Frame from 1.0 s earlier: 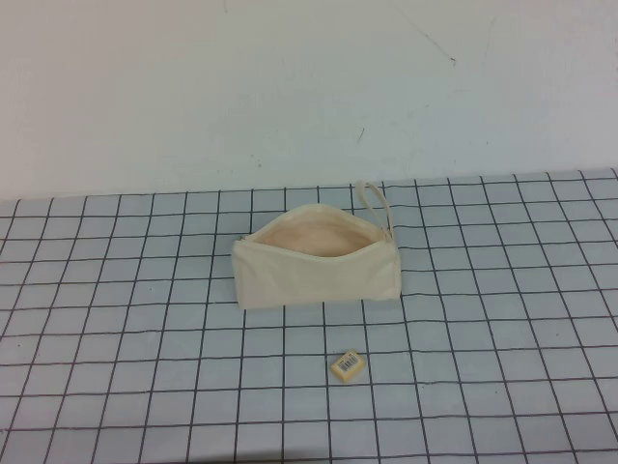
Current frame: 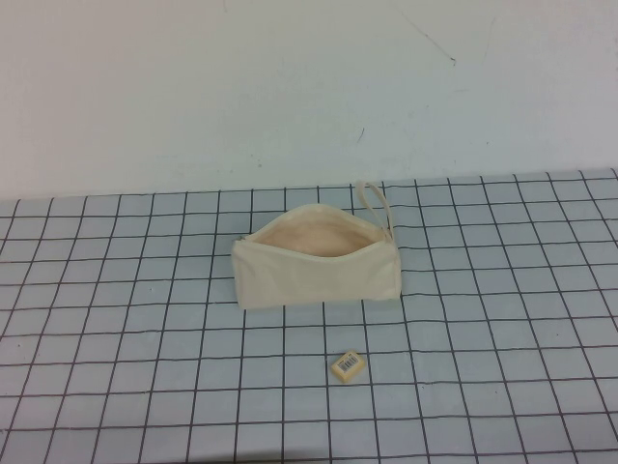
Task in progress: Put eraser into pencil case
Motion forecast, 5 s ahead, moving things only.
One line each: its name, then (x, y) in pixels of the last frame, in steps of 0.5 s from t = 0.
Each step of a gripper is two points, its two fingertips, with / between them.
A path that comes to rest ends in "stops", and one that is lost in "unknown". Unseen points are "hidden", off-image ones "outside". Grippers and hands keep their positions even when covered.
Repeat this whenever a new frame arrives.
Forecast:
robot's right gripper: outside outside outside outside outside (600, 343)/(600, 343) (363, 349)/(384, 315) (333, 363)/(360, 332) (341, 382)/(358, 360) (318, 303)/(336, 283) (281, 227)/(301, 206)

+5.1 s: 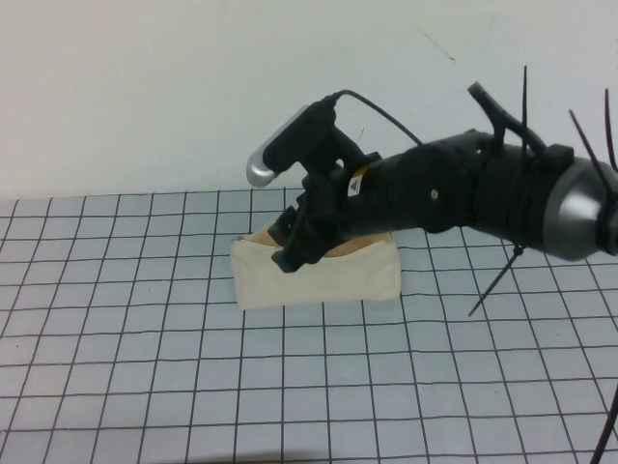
robot's right gripper: (278, 231)/(303, 205) (307, 158)/(321, 140) (469, 36)/(469, 36) outside outside outside outside outside outside outside outside

